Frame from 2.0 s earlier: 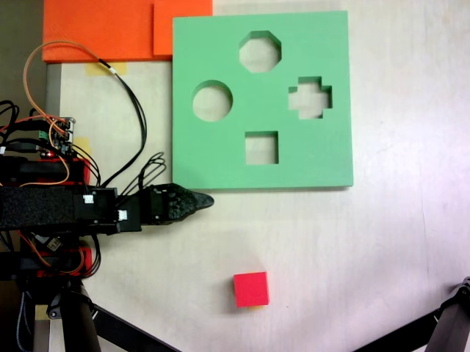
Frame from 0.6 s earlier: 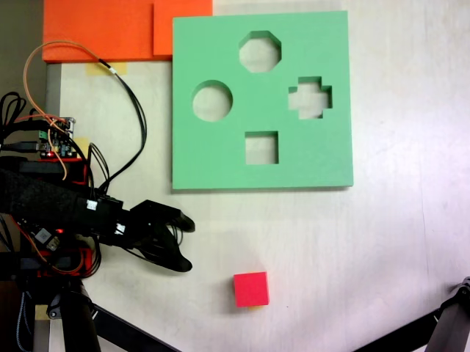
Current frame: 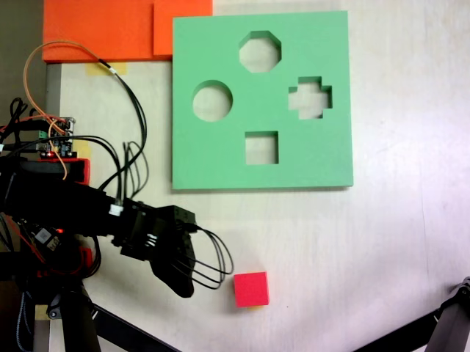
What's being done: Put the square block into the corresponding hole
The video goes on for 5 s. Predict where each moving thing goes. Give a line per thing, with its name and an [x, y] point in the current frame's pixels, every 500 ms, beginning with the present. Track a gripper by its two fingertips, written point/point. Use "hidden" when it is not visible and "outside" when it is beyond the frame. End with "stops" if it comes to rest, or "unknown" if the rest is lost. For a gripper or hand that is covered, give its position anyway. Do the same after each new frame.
red square block: [251, 290] [251, 290] [251, 289] [251, 285] [247, 279] [245, 240] [257, 177] [261, 155] [261, 146] [263, 139] [263, 139]
black robot gripper: [193, 230]/[188, 296] [234, 262]/[233, 328] [251, 269]/[253, 328] [252, 269]/[253, 304] [249, 264]/[250, 299] [243, 223]/[244, 259] [252, 160]/[253, 195] [256, 138]/[258, 172] [258, 128]/[259, 163] [260, 121]/[261, 155] [260, 121]/[261, 155]

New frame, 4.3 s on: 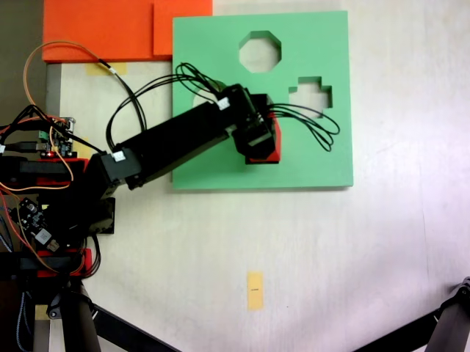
black robot gripper: [260, 121]/[261, 155] [260, 121]/[261, 155] [259, 121]/[261, 155] [259, 122]/[261, 155] [258, 121]/[260, 155] [258, 121]/[260, 156] [259, 123]/[260, 157] [257, 124]/[258, 158] [256, 125]/[257, 159] [255, 126]/[257, 173] [250, 134]/[252, 191]

